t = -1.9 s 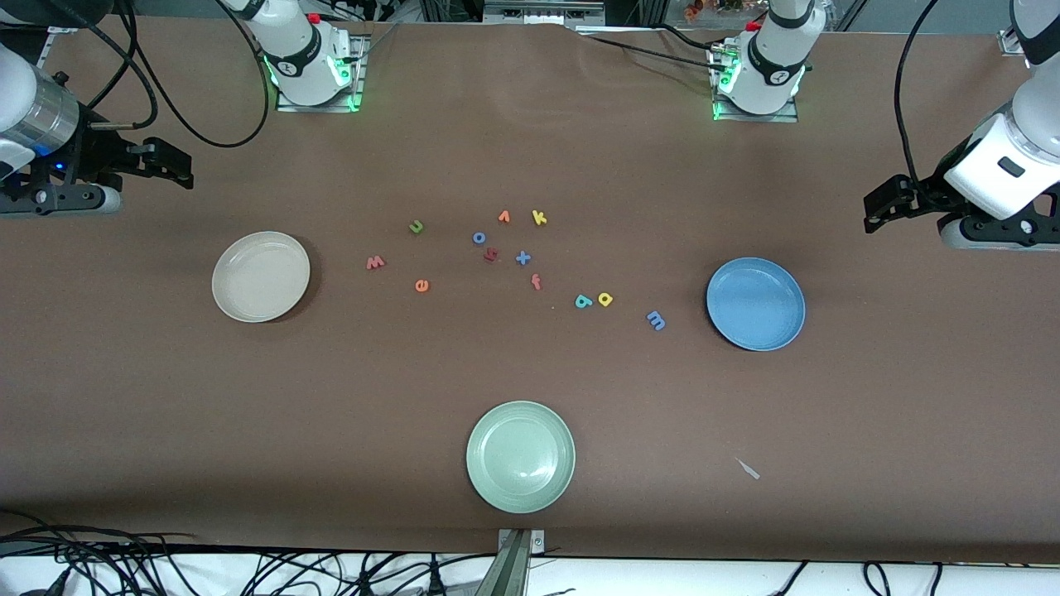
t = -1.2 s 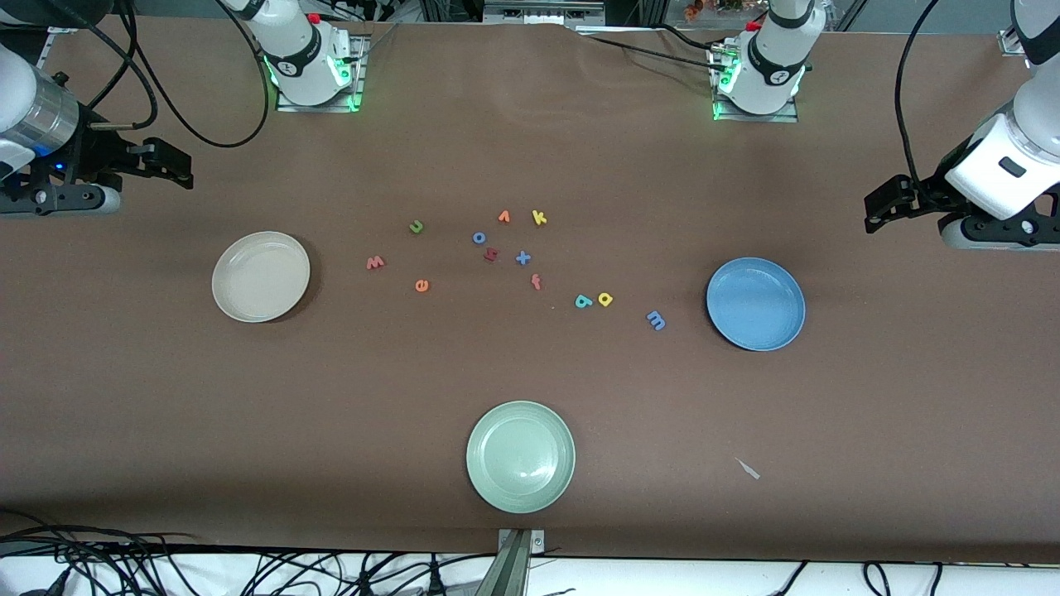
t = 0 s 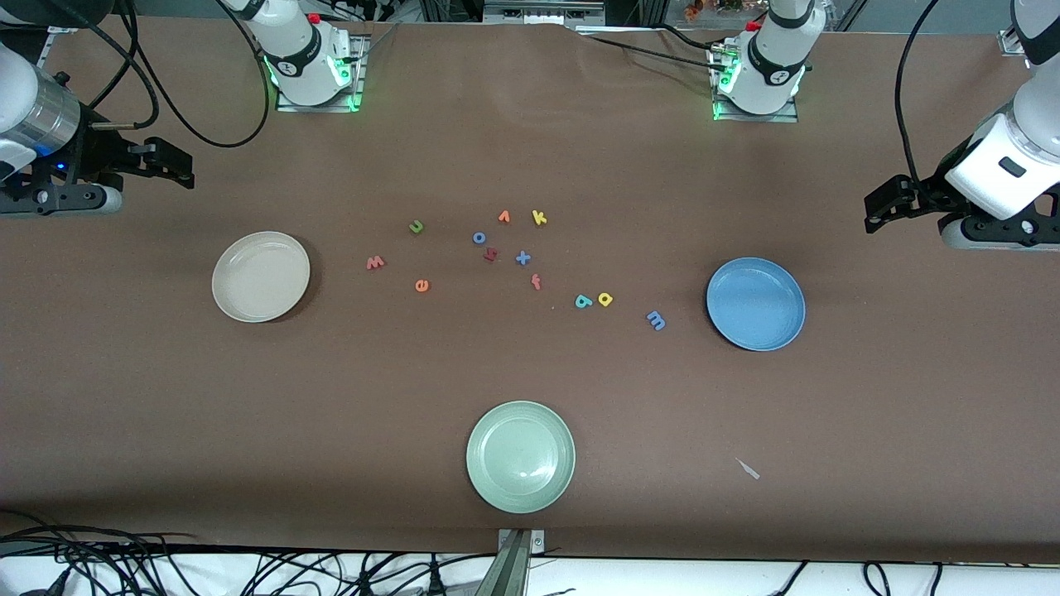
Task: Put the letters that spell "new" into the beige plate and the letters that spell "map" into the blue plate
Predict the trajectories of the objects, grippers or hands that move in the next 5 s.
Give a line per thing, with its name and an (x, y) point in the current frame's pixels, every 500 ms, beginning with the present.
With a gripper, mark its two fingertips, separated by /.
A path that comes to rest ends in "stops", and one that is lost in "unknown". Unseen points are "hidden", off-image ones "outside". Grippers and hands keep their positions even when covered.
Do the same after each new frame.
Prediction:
robot's left gripper: (869, 226)/(936, 228) (869, 226)/(936, 228) (872, 226)/(939, 228) (866, 225)/(934, 227) (869, 223)/(936, 225) (863, 223)/(930, 225) (859, 223)/(926, 226) (858, 224)/(925, 226) (825, 232)/(888, 236) (733, 280)/(790, 272) (654, 329)/(700, 315)

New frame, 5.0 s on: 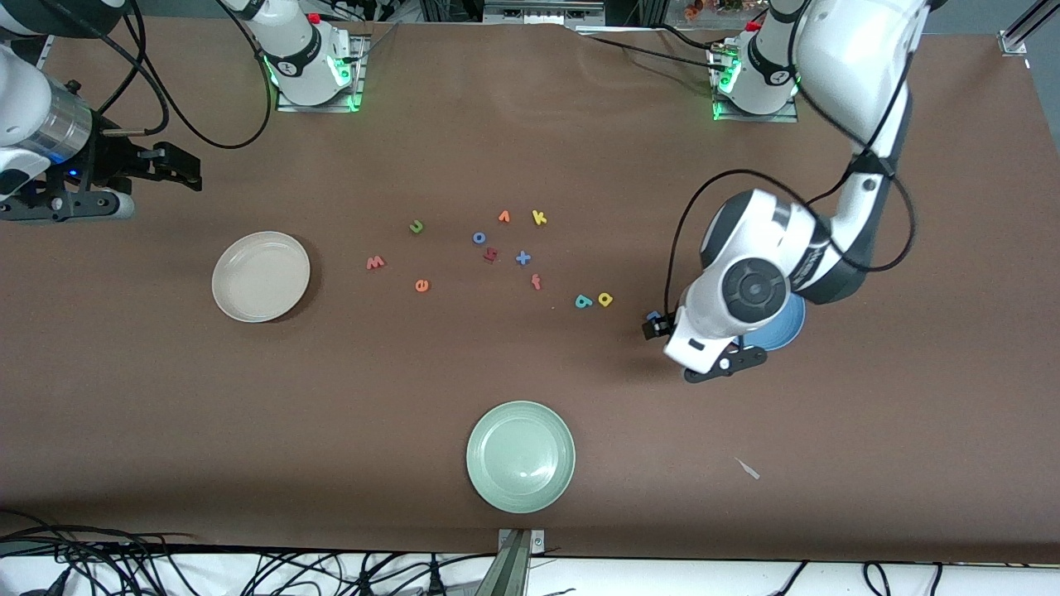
robot's left gripper: (656, 329)/(703, 315) (637, 321)/(677, 306) (643, 317)/(670, 307) (645, 318)/(668, 309) (645, 319)/(664, 312) (648, 321)/(660, 317) (659, 329)/(671, 325) (676, 335)/(688, 332) (674, 333)/(686, 329) (682, 316)/(694, 314) (727, 310)/(739, 309)
robot's right gripper: (135, 189)/(198, 185) (210, 215)/(269, 204) (290, 255)/(342, 243) (324, 261)/(372, 251) (351, 254)/(396, 246) (374, 261)/(417, 252) (390, 273)/(431, 265) (397, 283)/(435, 275) (398, 286)/(430, 280) stops

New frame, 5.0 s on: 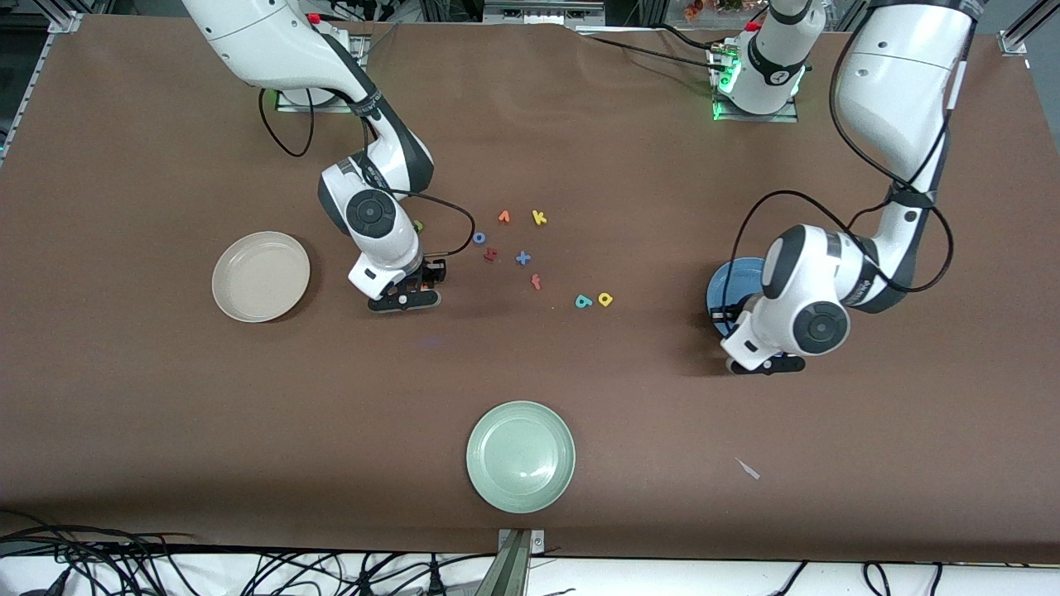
orange letter e: (422, 285) (422, 285) (422, 285) (422, 285) hidden hidden hidden hidden hidden (290, 273) (290, 273)
robot's left gripper: (724, 310)/(736, 309) (719, 306)/(743, 306) (663, 303)/(709, 298) (614, 310)/(653, 294) (599, 311)/(625, 293) (596, 308)/(621, 291) (596, 308)/(620, 291) (595, 307)/(618, 291) (598, 302)/(610, 293) (603, 303)/(612, 296) (695, 300)/(707, 295)
robot's right gripper: (403, 287)/(430, 284) (407, 287)/(427, 284) (409, 287)/(425, 285) (411, 287)/(423, 286) (411, 292)/(424, 291) (381, 289)/(394, 287) (322, 276)/(336, 273) (271, 269)/(285, 265) (257, 269)/(295, 258) (313, 252)/(358, 247) (369, 219)/(413, 220)

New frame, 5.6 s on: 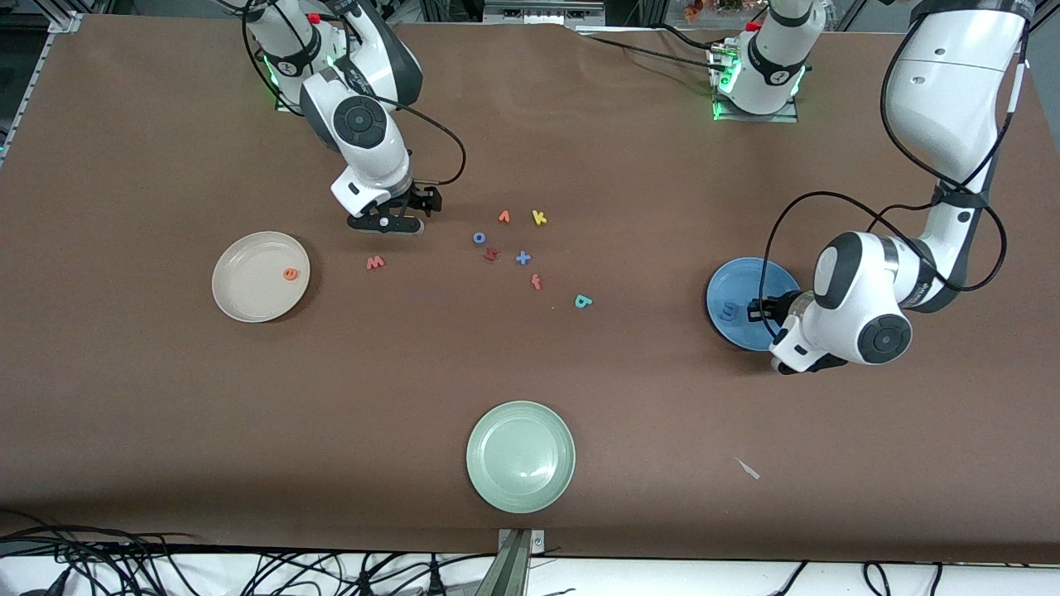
robot's left gripper: (755, 302)/(767, 300) (746, 306)/(782, 303) (730, 305)/(777, 303) (644, 302)/(687, 289) (582, 314)/(620, 293) (574, 317)/(602, 296) (575, 310)/(601, 291) (573, 308)/(598, 290) (569, 304)/(592, 287) (573, 307)/(594, 291) (576, 305)/(588, 296)
robot's right gripper: (382, 210)/(426, 213) (382, 211)/(425, 210) (383, 214)/(425, 206) (390, 226)/(425, 202) (397, 231)/(427, 204) (400, 232)/(427, 204) (403, 230)/(425, 206) stops

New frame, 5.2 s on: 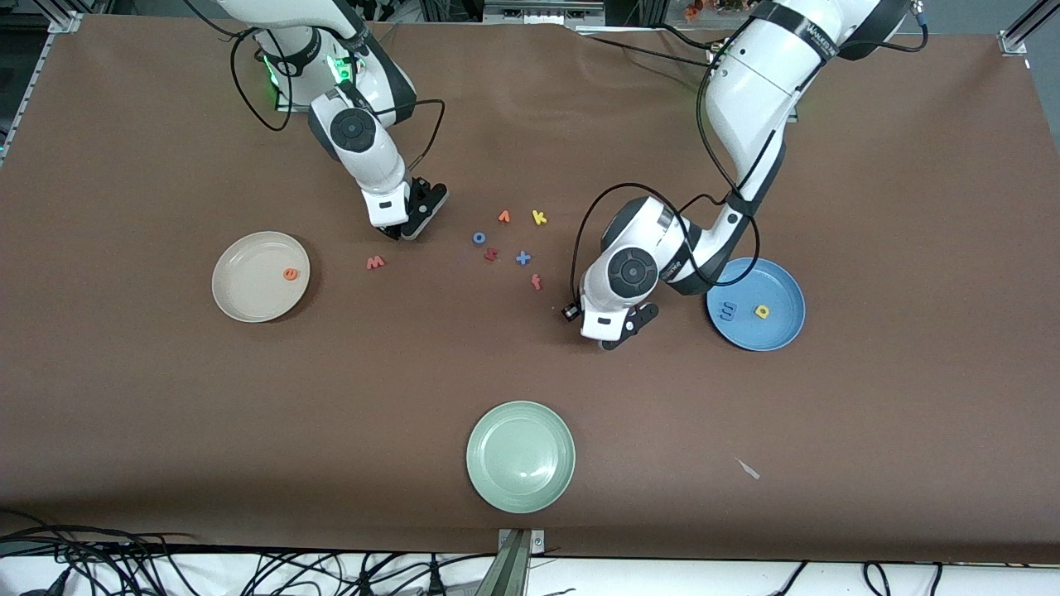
robot's left gripper: (578, 304)/(588, 297) (602, 310)/(612, 303) (681, 315)/(695, 310) (758, 319)/(771, 318) (750, 302)/(763, 302) (735, 307)/(767, 306) (757, 328)/(806, 328) (773, 291)/(834, 300) (829, 272)/(890, 283) (846, 206)/(914, 220) (861, 187)/(931, 198)
robot's right gripper: (409, 233)/(421, 219) (410, 233)/(421, 220) (412, 234)/(421, 224) (412, 235)/(419, 226) (412, 234)/(418, 226) (412, 234)/(418, 226) (405, 237)/(412, 228) (360, 246)/(368, 238) (282, 261)/(293, 255) (255, 284)/(272, 276) (269, 281)/(312, 268)

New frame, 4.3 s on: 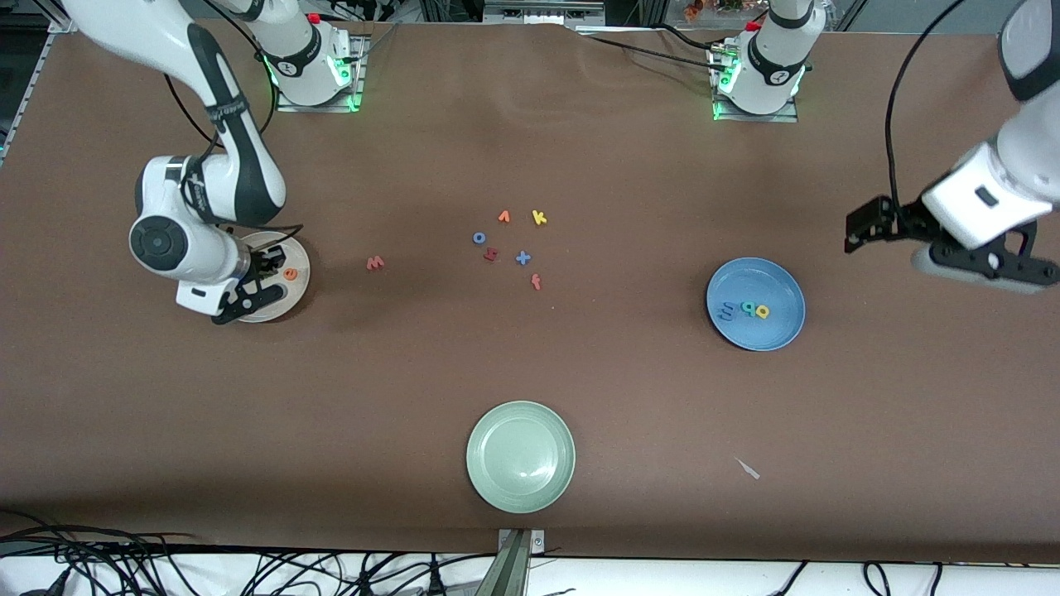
robot's left gripper: (848, 245)/(914, 257) (853, 182)/(922, 194) (860, 198)/(929, 210) stops
robot's right gripper: (260, 276)/(271, 271) (255, 283)/(288, 271) (301, 269)/(346, 260) (343, 256)/(385, 249) (350, 258)/(390, 251) (355, 261)/(393, 255) (359, 264)/(390, 258) (362, 265)/(386, 259) (364, 265)/(382, 261) (365, 266)/(382, 262) (328, 273)/(345, 267)

